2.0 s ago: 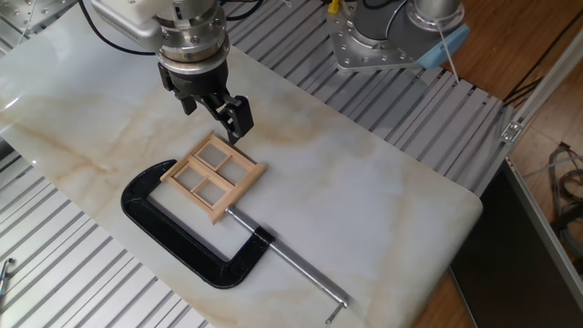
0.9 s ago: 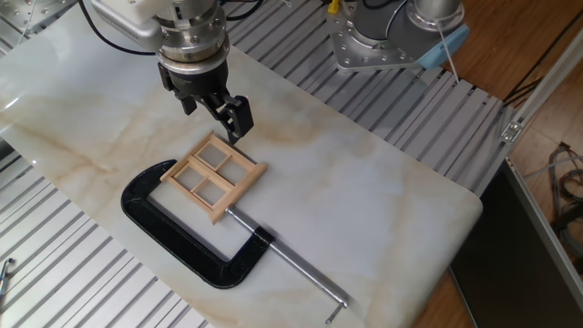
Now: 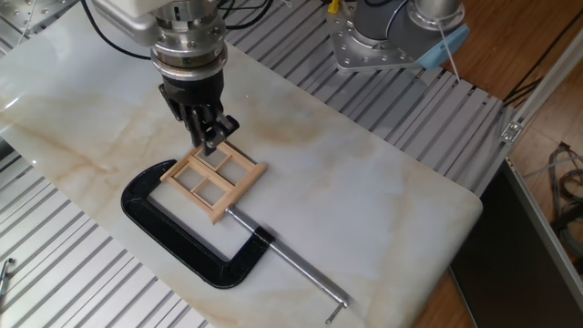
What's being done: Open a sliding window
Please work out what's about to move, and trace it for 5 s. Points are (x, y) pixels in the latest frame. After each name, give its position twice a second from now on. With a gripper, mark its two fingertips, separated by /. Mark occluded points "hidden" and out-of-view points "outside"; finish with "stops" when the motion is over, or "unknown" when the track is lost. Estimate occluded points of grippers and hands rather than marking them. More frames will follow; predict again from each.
gripper: (206, 146)/(206, 146) (204, 150)/(204, 150) (204, 151)/(204, 151) (205, 153)/(205, 153) (207, 155)/(207, 155) (210, 156)/(210, 156) (212, 158)/(212, 157) (203, 152)/(203, 152) (199, 149)/(199, 149) (198, 147)/(198, 147) (206, 139)/(206, 139)

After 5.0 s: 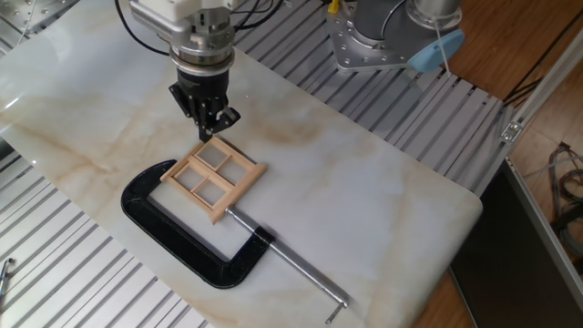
gripper: (207, 139)/(206, 139) (210, 133)/(210, 133) (212, 127)/(211, 126) (212, 126)/(212, 126) (207, 137)/(206, 137) (210, 150)/(209, 150) (213, 156)/(213, 156) stops

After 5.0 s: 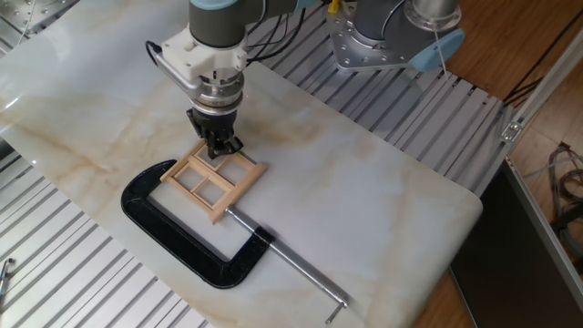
gripper: (215, 156)/(215, 156) (222, 156)/(222, 156) (222, 153)/(222, 152) (224, 154)/(223, 154) (224, 155)/(224, 155) (225, 156)/(224, 156) stops

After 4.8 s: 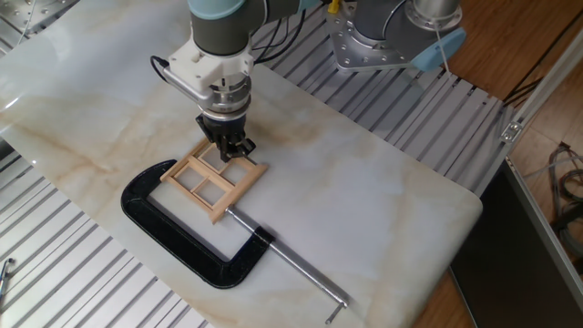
wooden sliding window sash: (215, 159) (216, 159) (216, 159) (217, 160) (220, 162) (221, 164) (223, 165) (226, 167) (227, 168) (230, 169) (233, 170)
gripper: (228, 159)/(227, 158) (227, 161)/(227, 160) (229, 162)/(228, 162) (230, 163)/(230, 163) (232, 164)/(231, 164) (234, 167)/(234, 167) (236, 169)/(236, 168) (237, 170)/(237, 169) (240, 172)/(240, 172) (244, 174)/(243, 174) (245, 175)/(244, 175)

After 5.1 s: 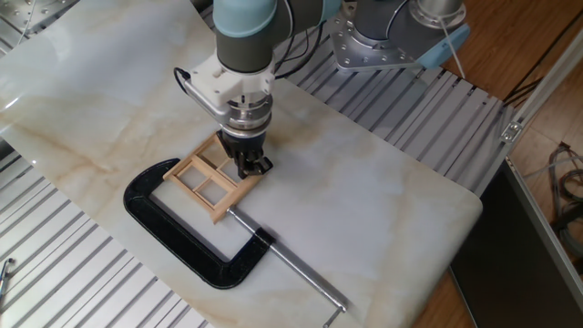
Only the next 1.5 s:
gripper: (245, 175)/(244, 175) (241, 169)/(241, 169) (241, 164)/(241, 164) (241, 162)/(240, 162)

